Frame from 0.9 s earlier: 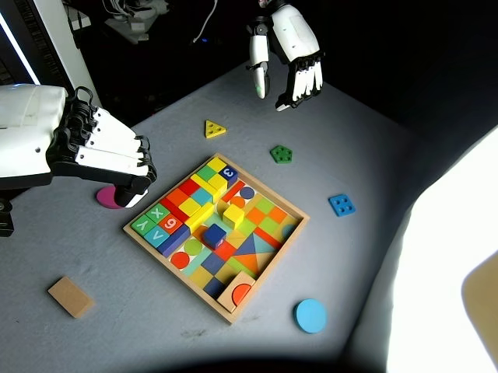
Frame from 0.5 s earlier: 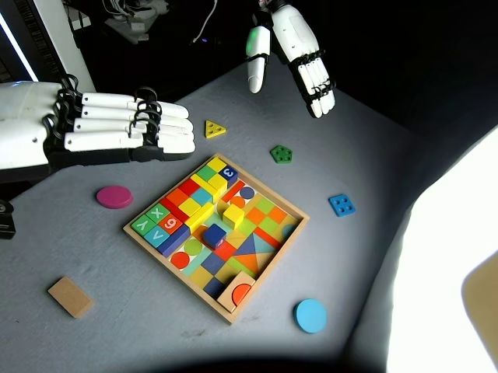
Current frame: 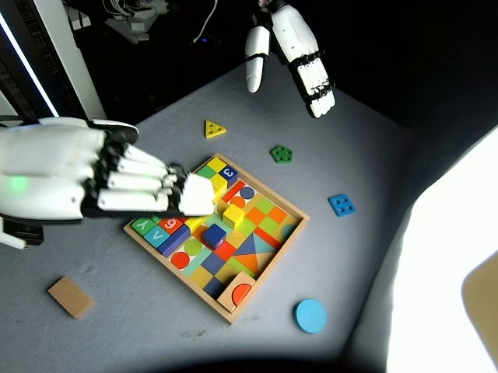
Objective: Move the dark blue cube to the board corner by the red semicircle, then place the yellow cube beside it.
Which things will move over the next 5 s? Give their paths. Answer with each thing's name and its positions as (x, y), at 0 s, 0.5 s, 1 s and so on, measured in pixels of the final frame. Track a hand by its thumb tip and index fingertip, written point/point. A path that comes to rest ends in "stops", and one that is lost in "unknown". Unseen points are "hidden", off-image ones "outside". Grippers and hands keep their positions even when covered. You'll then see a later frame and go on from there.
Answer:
dark blue cube: (214, 235) hidden hidden hidden hidden hidden hidden hidden (215, 287) stops
left robot hand: (138, 134)/(207, 183) (181, 165)/(242, 214) (189, 169)/(231, 216) (196, 175)/(218, 220) (195, 180)/(214, 222) (194, 187)/(213, 232) (194, 200)/(213, 248) (195, 216)/(212, 265) (195, 232)/(212, 283) (212, 196)/(243, 248) (222, 173)/(259, 224)

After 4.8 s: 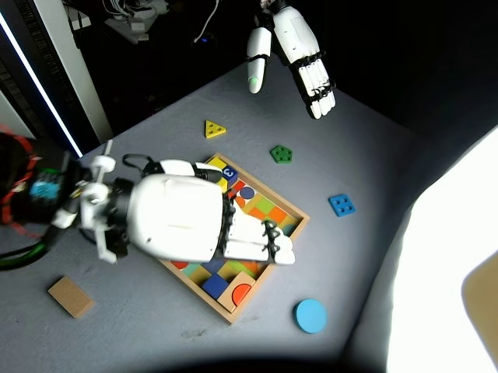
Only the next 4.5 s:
left robot hand: (222, 174)/(262, 227) (221, 170)/(255, 220) (221, 167)/(248, 212) (221, 169)/(243, 212) (223, 193)/(244, 238) (216, 209)/(237, 253) (213, 223)/(237, 272) (211, 238)/(237, 291) (199, 236)/(224, 303) (110, 220)/(128, 305)

